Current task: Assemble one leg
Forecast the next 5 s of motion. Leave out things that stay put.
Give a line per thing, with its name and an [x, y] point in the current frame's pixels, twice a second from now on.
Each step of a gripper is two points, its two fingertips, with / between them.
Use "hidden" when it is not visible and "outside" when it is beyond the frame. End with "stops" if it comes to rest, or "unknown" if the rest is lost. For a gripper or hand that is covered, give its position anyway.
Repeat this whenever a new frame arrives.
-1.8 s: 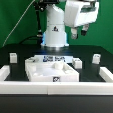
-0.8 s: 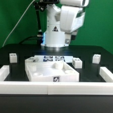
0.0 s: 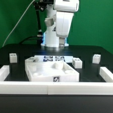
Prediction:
white square tabletop: [51, 72] [51, 72] [51, 72] [51, 72] [51, 72] [50, 72] [51, 72] [64, 73] [80, 75] [83, 75] [83, 76]
gripper: [61, 48]/[62, 44] [55, 55]/[52, 50] [54, 56]/[51, 52] [50, 66]/[47, 61] [49, 68]/[47, 64] [48, 66]/[47, 65] [48, 66]/[48, 65] [64, 67]/[64, 67] [79, 68]/[79, 68] [81, 69]/[81, 68] [83, 71]/[79, 66]

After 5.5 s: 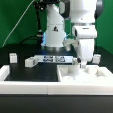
gripper: [83, 69]/[79, 63] [82, 50]/[80, 47] [80, 50]/[81, 48] [80, 53]/[90, 51] [81, 54]/[96, 52] [83, 53]/[98, 53] [87, 53]/[102, 53] [88, 52]/[102, 52] [88, 52]/[102, 53] [88, 56]/[102, 57] [87, 58]/[101, 59]

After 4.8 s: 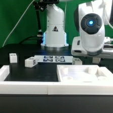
white table leg: [96, 59] [96, 59] [94, 58] [92, 52] [88, 41] [82, 38] [78, 36] [81, 39] [85, 43] [92, 47] [98, 52]
gripper: [88, 58]/[101, 59] [89, 58]/[101, 59] [92, 58]/[98, 59] [88, 50]/[94, 51] [89, 43]/[95, 43] [80, 42]/[87, 41] [74, 34]/[81, 33] [74, 40]/[81, 40] [80, 41]/[88, 40] [84, 46]/[92, 46] [95, 50]/[103, 49]

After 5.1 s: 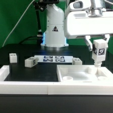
white table leg: [99, 52] [100, 58] [103, 63] [104, 67] [103, 68] stops
gripper: [94, 50]/[103, 49] [95, 56]/[103, 55] [97, 60]/[105, 60] [99, 65]/[107, 64] [98, 66]/[106, 65] [93, 67]/[111, 65] [93, 58]/[111, 57] [93, 60]/[111, 58] [93, 61]/[111, 57] [98, 60]/[107, 58] [99, 60]/[108, 59]

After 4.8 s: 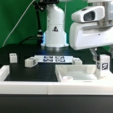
white table leg: [103, 68] [103, 68] [104, 69] [105, 69] [105, 69] [105, 69] [105, 69] stops
gripper: [99, 60]/[107, 59] [99, 60]/[109, 60] [102, 60]/[110, 61] [98, 59]/[112, 62] [98, 59]/outside [97, 62]/outside [102, 62]/[111, 61] [101, 62]/[111, 62] [101, 62]/[110, 63] [102, 62]/[108, 64] [100, 61]/[112, 65]

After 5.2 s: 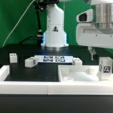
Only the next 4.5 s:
gripper: [98, 60]/outside [95, 61]/outside [92, 62]/outside [98, 62]/[108, 62] [101, 62]/[110, 63] [107, 62]/[112, 64] [108, 63]/[111, 65] [102, 61]/outside [97, 63]/outside [98, 63]/outside

